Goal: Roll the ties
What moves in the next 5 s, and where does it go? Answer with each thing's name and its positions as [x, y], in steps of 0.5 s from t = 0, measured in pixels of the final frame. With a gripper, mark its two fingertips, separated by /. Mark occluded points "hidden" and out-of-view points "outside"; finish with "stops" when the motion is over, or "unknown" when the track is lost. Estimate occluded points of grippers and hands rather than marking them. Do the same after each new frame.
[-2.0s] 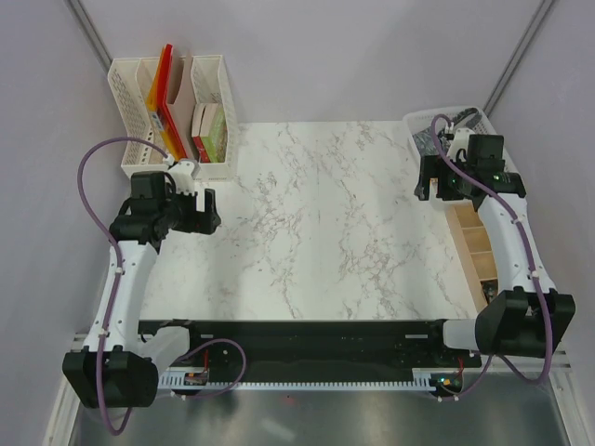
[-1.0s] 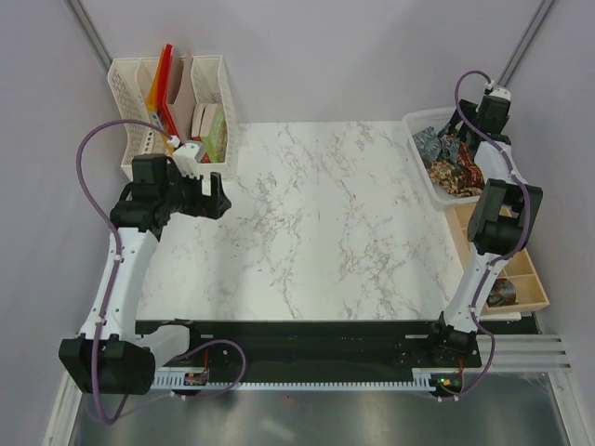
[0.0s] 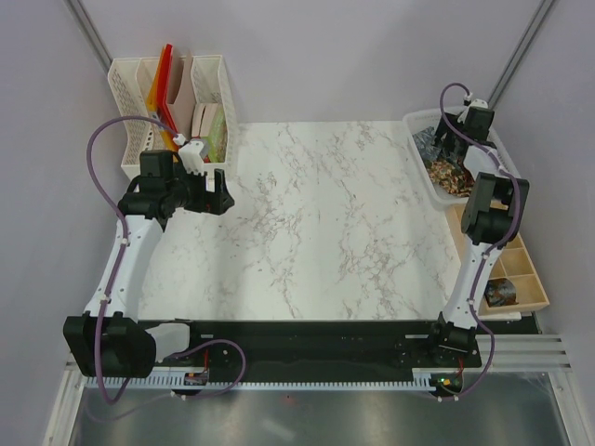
grey patterned tie: [439, 143] [438, 143] [438, 140] [441, 120] [447, 78] [415, 95] [376, 124] [328, 173] [319, 197] [295, 227] [291, 236]
robot's left gripper: [205, 195]/[233, 201] [206, 198]/[234, 203] [206, 198]/[234, 203] [205, 197]/[233, 201] [204, 195]/[232, 200] [210, 192]/[237, 198] [212, 194]/[238, 204] [212, 198]/[237, 213] [228, 210]/[245, 225] [213, 213]/[234, 221] [244, 252]/[253, 275]
robot's right gripper: [433, 139]/[457, 145] [432, 143]/[442, 144] [449, 119]/[449, 119] [480, 61]/[480, 61] [508, 4]/[508, 4] outside outside [411, 170]/[411, 170] [376, 195]/[376, 195] [270, 228]/[278, 206] [293, 198]/[303, 193]

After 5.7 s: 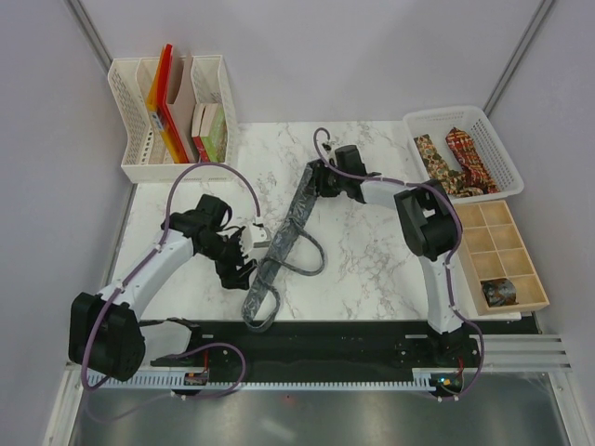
grey patterned tie: [284, 246] [310, 251] [326, 259] [330, 257] [328, 257] [324, 256] [322, 256] [322, 256] [323, 256] [325, 254] [329, 252]
robot's left gripper: [244, 265]/[249, 287] [249, 268]/[252, 286] [248, 289]/[248, 305] [260, 299]/[259, 310] [225, 279]/[225, 279] [192, 266]/[192, 268] [225, 241]/[224, 264] [238, 279]/[236, 286] [224, 255]/[223, 265] [235, 277]/[233, 287] [226, 256]/[226, 256]
robot's right gripper: [305, 193]/[314, 193] [352, 228]/[358, 231] [369, 241]/[375, 244] [373, 242]/[379, 245] [379, 242]/[385, 245] [383, 243]/[389, 246] [385, 244]/[391, 247] [387, 245]/[393, 247] [391, 244]/[396, 245] [392, 244]/[397, 244] [395, 241]/[400, 241]

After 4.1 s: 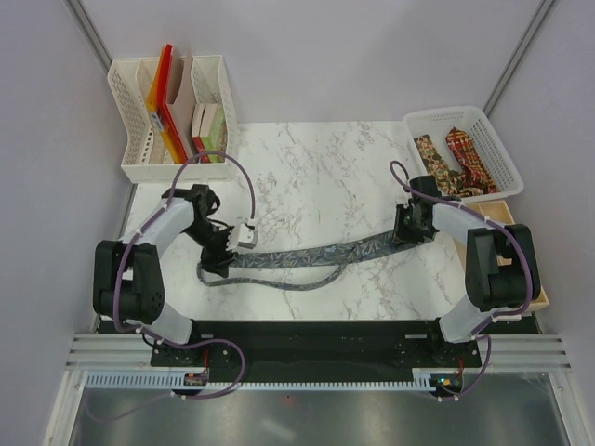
robot's left gripper: [230, 261]/[228, 276] [233, 284]/[233, 286] [225, 253]/[225, 253] [216, 234]/[218, 246] [207, 239]/[209, 259] [206, 247]/[206, 267] [195, 261]/[195, 268] [195, 256]/[196, 268] [184, 250]/[186, 267] [186, 257]/[187, 267] [189, 256]/[190, 264]
robot's right gripper: [391, 244]/[397, 245] [393, 243]/[398, 244] [394, 240]/[400, 241] [365, 206]/[381, 203] [306, 233]/[314, 217] [302, 256]/[304, 236] [306, 260]/[307, 238] [301, 254]/[302, 242] [298, 257]/[301, 242] [278, 250]/[281, 243] [255, 250]/[258, 248]

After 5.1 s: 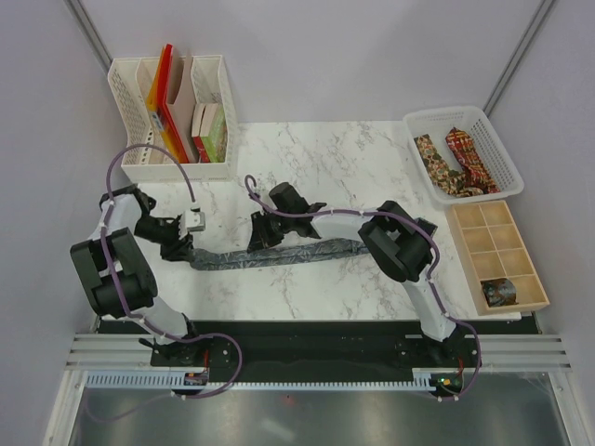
robot's left gripper: [194, 252]/[195, 260] [227, 245]/[227, 254] [241, 247]/[241, 256] [243, 249]/[243, 257] [244, 250]/[244, 258] [245, 251]/[245, 259] [228, 239]/[230, 257] [237, 244]/[237, 268] [233, 255]/[232, 264] [231, 252]/[229, 270] [232, 238]/[235, 262]
robot's right gripper: [249, 251]/[251, 250] [249, 256]/[253, 255] [252, 239]/[260, 240] [245, 247]/[254, 249] [241, 250]/[250, 253] [242, 254]/[245, 255] [251, 256]/[251, 256] [251, 255]/[251, 255] [252, 254]/[252, 254] stops

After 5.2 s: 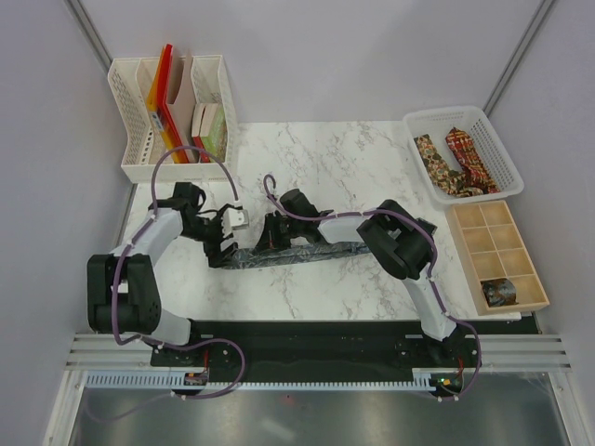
robot's left gripper: [233, 237]/[237, 263] [237, 248]/[239, 268] [236, 249]/[238, 264] [233, 241]/[235, 259] [243, 245]/[244, 254] [241, 253]/[241, 257] [241, 254]/[241, 257] [241, 254]/[241, 257] [241, 254]/[241, 257] [241, 253]/[241, 258] [212, 232]/[220, 240]
robot's right gripper: [256, 252]/[256, 252] [255, 253]/[255, 253] [255, 250]/[255, 250] [262, 252]/[262, 252] [262, 252]/[262, 252] [258, 251]/[262, 252] [258, 244]/[264, 245] [253, 239]/[257, 240] [247, 245]/[249, 246] [252, 252]/[254, 252] [251, 253]/[253, 253]

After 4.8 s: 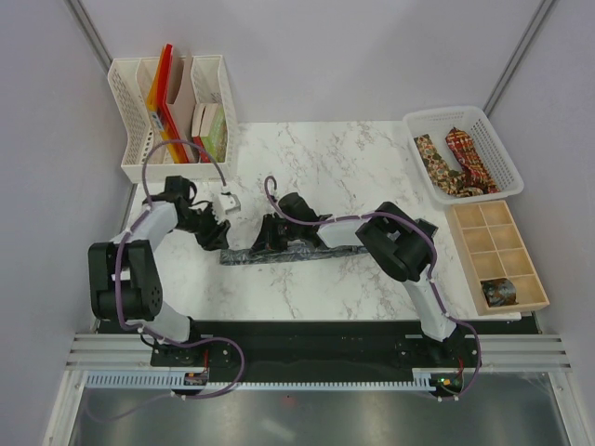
robot's left gripper: [224, 237]/[228, 247] [215, 244]/[225, 247] [218, 254]/[225, 254] [222, 243]/[224, 243] [233, 241]/[233, 241] [249, 245]/[249, 245] stops
robot's right gripper: [252, 252]/[253, 253] [251, 253]/[253, 253] [250, 252]/[252, 252] [248, 248]/[250, 248] [247, 247]/[250, 248] [248, 247]/[250, 248] [252, 244]/[256, 244] [264, 241]/[267, 241] [262, 243]/[268, 244] [262, 244]/[266, 245] [264, 248]/[264, 248]

